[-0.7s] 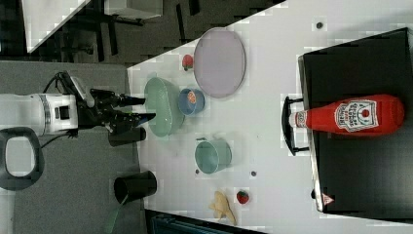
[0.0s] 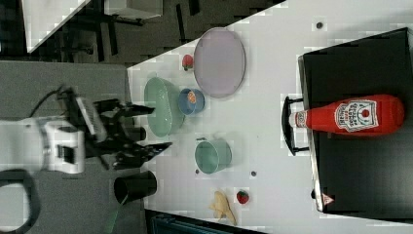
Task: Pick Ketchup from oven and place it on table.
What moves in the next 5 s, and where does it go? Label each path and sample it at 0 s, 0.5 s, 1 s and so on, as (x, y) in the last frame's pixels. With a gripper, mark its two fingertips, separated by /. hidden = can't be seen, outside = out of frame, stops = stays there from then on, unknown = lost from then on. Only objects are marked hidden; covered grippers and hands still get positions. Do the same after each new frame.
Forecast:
red ketchup bottle: (351, 116) (351, 116) (350, 115) (347, 114) (326, 110) (264, 98) (202, 86) (178, 90) (203, 115) (230, 133) (249, 140)
black robot gripper: (155, 109)/(172, 144) (238, 97)/(252, 140) (306, 89)/(316, 137) (330, 95)/(333, 134) (326, 95)/(325, 128) (261, 81)/(266, 112) (196, 67)/(207, 97) (172, 72)/(185, 98) (201, 103)/(211, 118) (229, 120)/(237, 134) (235, 119)/(243, 136)

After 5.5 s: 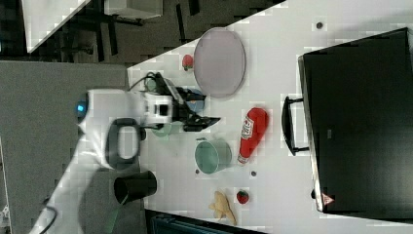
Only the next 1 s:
black robot gripper: (206, 97)/(221, 119) (170, 88)/(186, 113) (136, 80)/(154, 107)

